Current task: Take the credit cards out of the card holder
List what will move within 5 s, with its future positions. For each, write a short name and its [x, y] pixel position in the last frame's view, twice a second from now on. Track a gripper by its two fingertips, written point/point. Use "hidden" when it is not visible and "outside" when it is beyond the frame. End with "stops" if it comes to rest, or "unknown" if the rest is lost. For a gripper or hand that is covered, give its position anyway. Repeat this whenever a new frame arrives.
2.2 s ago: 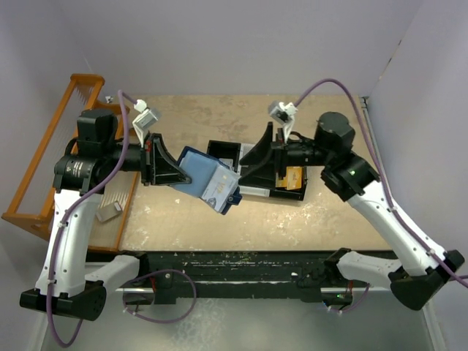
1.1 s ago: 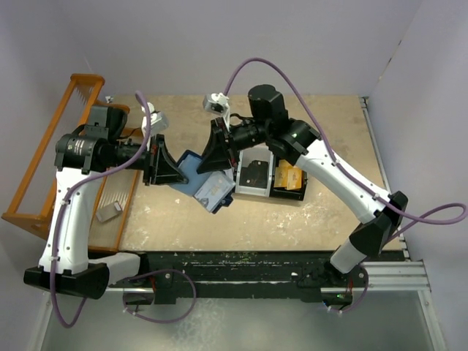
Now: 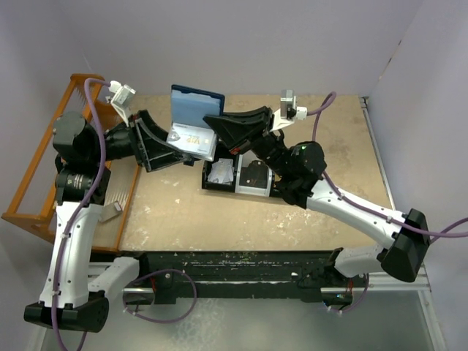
blue card holder: [195, 123] [194, 127] [193, 130] [194, 134] [195, 144] [197, 155] [197, 160] [198, 163] stops
silver VIP card: [192, 140] [190, 145] [190, 150] [191, 154] [192, 161] [193, 169] [195, 175] [195, 178] [194, 178] [196, 175] [201, 163]
robot's left gripper: [187, 141]/[189, 151] [186, 151]/[185, 161] [188, 153]/[186, 161] [188, 161]/[188, 161] [189, 169]/[189, 169] [189, 178]/[189, 178] [191, 182]/[191, 182] [190, 185]/[190, 185] [190, 185]/[190, 185] stops
robot's right gripper: [205, 115]/[206, 114] [205, 114]/[205, 113] [204, 122]/[204, 121] [203, 124]/[204, 123] [215, 121]/[223, 122] [224, 125]/[232, 118] [197, 169]/[200, 162] [194, 171]/[194, 167] [192, 170]/[192, 170] [193, 169]/[193, 169] [203, 157]/[203, 157]

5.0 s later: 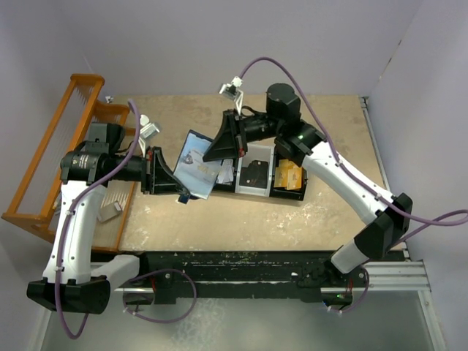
blue card holder: [198, 165] [191, 155] [191, 150] [194, 150] [195, 152] [196, 154] [195, 159] [195, 163] [194, 167] [197, 165] [197, 162]
silver VIP card: [200, 163] [248, 140] [231, 155] [223, 166] [222, 171] stops
robot's left gripper: [188, 188]/[188, 189] [183, 176]/[183, 177] [183, 173]/[184, 174] [183, 175]/[184, 176] [184, 177]/[184, 178] [184, 179]/[184, 181] [182, 186]/[182, 187] [181, 185]/[181, 186] [181, 181]/[181, 182] [184, 178]/[184, 179] [183, 177]/[183, 177]
robot's right gripper: [204, 157]/[204, 156] [261, 129]/[261, 129] [235, 152]/[235, 152] [221, 158]/[221, 158] [216, 147]/[233, 152] [228, 120]/[240, 108] [218, 150]/[218, 139] [216, 156]/[214, 152] [212, 161]/[210, 153] [216, 169]/[222, 138] [193, 184]/[205, 150]

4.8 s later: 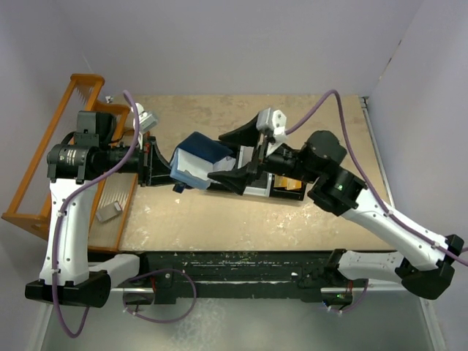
blue card holder: [199, 161] [195, 163] [195, 162] [195, 164] [195, 164] [195, 163] [195, 159] [195, 155] [196, 152] [198, 151] [200, 150]
robot's left gripper: [183, 178]/[184, 178] [183, 176]/[183, 177] [183, 180]/[183, 180] [183, 181]/[183, 182] [183, 182]/[183, 182] [184, 184]/[184, 185] [182, 178]/[183, 193] [185, 175]/[186, 191] [187, 169]/[184, 186] [187, 167]/[188, 177] [188, 166]/[188, 171]
robot's right gripper: [208, 173]/[217, 138] [189, 187]/[202, 153] [190, 177]/[207, 143] [189, 176]/[206, 144] [193, 167]/[213, 138] [196, 158]/[215, 134] [201, 155]/[201, 154] [205, 146]/[205, 145] [205, 143]/[206, 142] [204, 142]/[205, 142] [212, 146]/[213, 145]

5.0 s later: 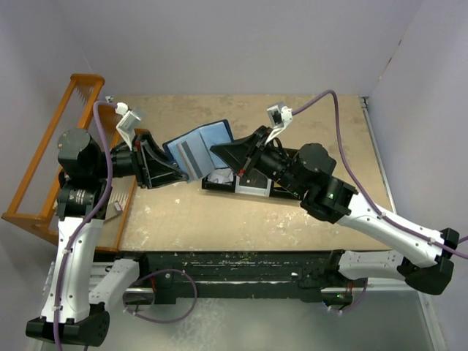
blue card holder: [200, 150] [201, 155] [200, 153] [195, 148] [202, 159] [203, 165] [204, 160] [207, 159] [210, 160] [212, 170] [209, 182]
robot's left gripper: [188, 166]/[188, 171] [188, 162]/[189, 168] [188, 167]/[188, 168] [182, 158]/[183, 159] [187, 173]/[187, 174] [186, 177]/[186, 178] [189, 170]/[185, 184] [188, 164]/[185, 183] [190, 159]/[191, 168] [191, 162]/[190, 169] [179, 148]/[184, 170]
robot's right gripper: [212, 146]/[213, 145] [211, 153]/[212, 152] [214, 157]/[217, 153] [211, 149]/[229, 135] [219, 153]/[238, 138] [214, 167]/[215, 162] [217, 168]/[217, 167] [219, 164]/[220, 163] [219, 165]/[219, 164] [219, 179]/[219, 178] [215, 187]/[215, 186]

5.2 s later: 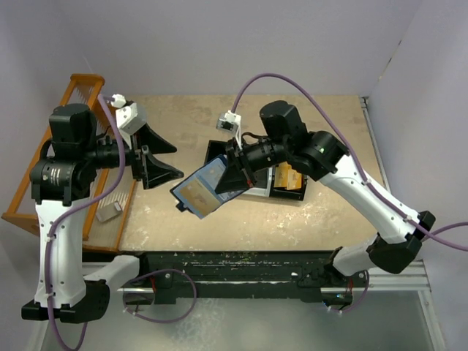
blue card holder: [208, 186] [198, 190] [185, 192] [187, 182] [190, 177] [197, 190] [202, 200] [201, 191] [203, 183] [203, 185] [203, 189]
robot's left gripper: [177, 146]/[184, 170] [189, 161]/[191, 179] [194, 183]/[194, 184] [194, 168]/[194, 169] [195, 160]/[193, 168] [192, 169]/[191, 187] [190, 184]/[190, 197] [193, 187]/[193, 188] [194, 176]/[193, 177] [194, 176]/[191, 185] [194, 180]/[192, 186]
robot's right gripper: [215, 190]/[216, 189] [203, 197]/[203, 196] [193, 197]/[193, 194] [216, 191]/[220, 170] [201, 175]/[201, 175] [196, 177]/[196, 176] [201, 189]/[201, 188] [196, 185]/[198, 177] [202, 161]/[202, 160] [196, 161]/[196, 161] [194, 175]/[194, 175]

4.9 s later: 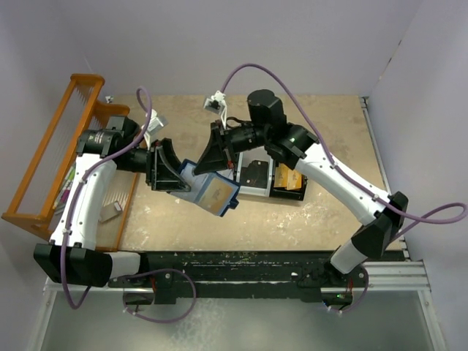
blue card holder: [203, 188] [204, 192] [202, 179] [206, 170] [207, 164] [206, 162] [204, 164] [202, 167] [201, 170] stops
robot's left gripper: [195, 179]/[191, 187] [193, 180]/[193, 181] [191, 168]/[192, 169] [194, 155]/[195, 156] [195, 152]/[195, 152] [194, 152]/[195, 152] [194, 154]/[194, 155] [194, 161]/[192, 164] [192, 164]/[192, 165] stops
robot's right gripper: [194, 171]/[194, 170] [193, 173]/[194, 168] [234, 158]/[239, 142] [208, 167]/[212, 164] [202, 163]/[205, 161] [205, 165]/[208, 162] [202, 163]/[202, 163] [202, 165]/[202, 165] [205, 170]/[205, 169] stops

